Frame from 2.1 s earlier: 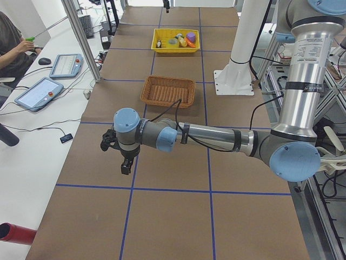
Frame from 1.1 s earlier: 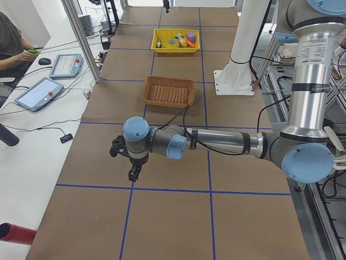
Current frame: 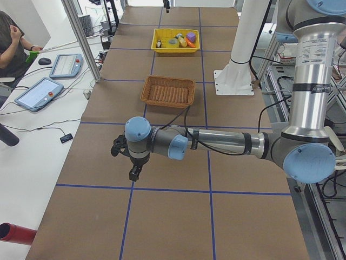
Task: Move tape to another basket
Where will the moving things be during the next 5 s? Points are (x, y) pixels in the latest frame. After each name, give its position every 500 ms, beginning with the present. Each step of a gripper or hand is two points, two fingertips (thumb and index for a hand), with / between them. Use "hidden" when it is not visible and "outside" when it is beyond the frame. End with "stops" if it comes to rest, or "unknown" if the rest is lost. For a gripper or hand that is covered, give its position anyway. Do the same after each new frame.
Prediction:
hand on the left: (16, 28)/(12, 25) (25, 43)/(26, 43) (31, 54)/(35, 56) (31, 55)/(35, 57) (31, 57)/(35, 58) (31, 58)/(35, 60) (31, 59)/(35, 60) (32, 55)/(37, 56) (33, 51)/(39, 52) (30, 56)/(36, 58) (23, 70)/(26, 75)
hand on the right: (37, 49)/(43, 49) (36, 46)/(42, 48) (36, 45)/(42, 48) (37, 48)/(42, 49) (37, 48)/(42, 50) (35, 49)/(40, 51) (33, 50)/(37, 52) (34, 49)/(39, 51) (35, 48)/(40, 49) (39, 47)/(45, 47) (47, 44)/(52, 45)
robot's right gripper: (168, 14)/(166, 9) (169, 14)/(166, 9) (169, 15)/(166, 10) (169, 15)/(166, 10) (169, 15)/(167, 10) (170, 20)/(167, 15) (172, 30)/(169, 26) (172, 37)/(169, 33) (173, 42)/(170, 37) (173, 44)/(170, 40) (172, 43)/(171, 42)

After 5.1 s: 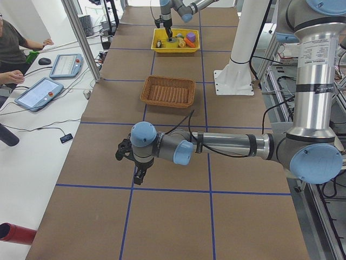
yellow tape roll: (171, 43) (171, 42) (170, 41) (173, 42) (180, 46) (180, 42) (180, 39) (181, 36) (182, 34) (184, 33) (188, 33)
hand on the left: (21, 74)/(24, 79) (14, 90)/(17, 95) (7, 106)/(10, 110) (9, 91)/(12, 96) (22, 40)/(27, 46) (18, 41)/(21, 47) (15, 43)/(14, 48) (12, 44)/(8, 50) (17, 50)/(17, 55) (22, 55)/(26, 60) (22, 56)/(27, 60)
hand on the right: (49, 44)/(54, 44) (49, 44)/(54, 44) (49, 44)/(54, 43) (49, 44)/(55, 43) (49, 44)/(54, 43) (36, 43)/(38, 44) (23, 43)/(22, 45) (10, 42)/(6, 46) (12, 43)/(12, 47) (15, 43)/(18, 47) (17, 45)/(19, 49)
robot's left gripper: (141, 181)/(149, 163) (140, 178)/(147, 160) (140, 165)/(146, 148) (142, 140)/(145, 124) (146, 108)/(147, 92) (153, 79)/(151, 63) (167, 60)/(164, 45) (175, 48)/(171, 33) (182, 40)/(178, 26) (185, 35)/(181, 20) (185, 34)/(182, 20)
robot's right gripper: (171, 43)/(171, 41) (169, 37)/(169, 36) (170, 37)/(170, 36) (176, 43)/(176, 43) (181, 48)/(182, 48) (180, 47)/(181, 47) (179, 43)/(180, 44) (183, 41)/(184, 43) (184, 39)/(186, 42) (188, 41)/(189, 43) (194, 39)/(196, 42)

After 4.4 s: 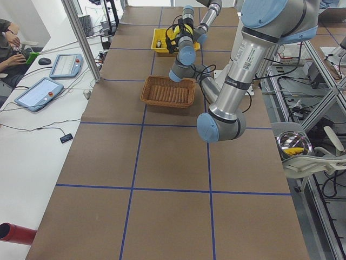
yellow tape roll: (183, 33) (187, 33) (190, 33) (190, 34) (187, 35) (183, 41) (177, 53) (174, 63) (171, 72) (168, 77) (166, 82)
hand on the left: (22, 55)/(26, 60) (22, 56)/(27, 60) (23, 57)/(27, 61) outside outside outside outside outside (6, 30)/(11, 36) (12, 38)/(17, 43) (20, 48)/(24, 53)
hand on the right: (15, 43)/(18, 47) (16, 44)/(19, 49) (18, 46)/(19, 51) (20, 44)/(22, 48) (22, 41)/(25, 44) (23, 39)/(27, 41) (23, 38)/(27, 40) (23, 38)/(27, 40) (24, 37)/(27, 39) (23, 39)/(26, 42) (21, 41)/(24, 45)
robot's left gripper: (185, 35)/(181, 21) (185, 34)/(182, 19) (186, 32)/(183, 21) (186, 29)/(184, 24) (185, 29)/(184, 26) (182, 34)/(181, 31) (176, 45)/(176, 42) (173, 58)/(173, 55) (170, 68)/(171, 65) (169, 73)/(169, 70) (166, 80)/(166, 77)
robot's right gripper: (186, 40)/(188, 43) (193, 39)/(195, 42) (195, 40)/(197, 42) (191, 38)/(195, 43) (184, 31)/(192, 41) (180, 29)/(184, 39) (173, 28)/(174, 35) (167, 27)/(167, 31) (165, 23)/(162, 23) (165, 21)/(162, 18) (163, 18)/(160, 14)

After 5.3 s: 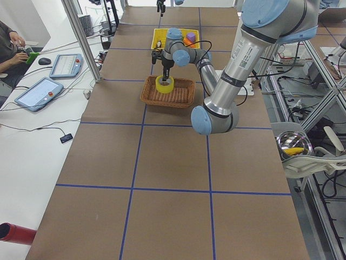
yellow tape roll: (164, 84) (163, 88) (162, 91) (163, 93) (164, 94) (164, 93) (164, 93) (164, 93) hidden hidden hidden
hand on the left: (24, 53)/(28, 57) (24, 53)/(28, 57) (24, 54)/(29, 57) (23, 51)/(27, 56) (21, 48)/(26, 53) (15, 43)/(20, 49) (9, 46)/(13, 52) (4, 64)/(7, 69) (6, 82)/(8, 88) (7, 101)/(10, 106) (17, 82)/(21, 86)
hand on the right: (20, 43)/(23, 47) (20, 43)/(23, 48) (20, 44)/(23, 49) (18, 43)/(21, 47) (16, 42)/(19, 45) (15, 39)/(15, 39) (23, 38)/(23, 37) (46, 42)/(51, 43) (46, 43)/(51, 44) (46, 44)/(51, 44) (41, 48)/(46, 49)
robot's left gripper: (164, 81)/(164, 79) (161, 86)/(161, 84) (161, 89)/(161, 87) (162, 90)/(162, 88) (164, 92)/(164, 90) (164, 93)/(164, 89) (163, 91)/(163, 82) (159, 94)/(162, 85) (148, 112)/(154, 102) (136, 151)/(145, 137) (136, 165)/(144, 148)
robot's right gripper: (162, 18)/(159, 14) (162, 17)/(159, 13) (163, 16)/(159, 12) (163, 16)/(160, 11) (163, 16)/(160, 11) (162, 16)/(160, 11) (162, 16)/(159, 11) (162, 15)/(159, 11) (162, 15)/(159, 11) (161, 12)/(159, 8) (162, 11)/(160, 6)

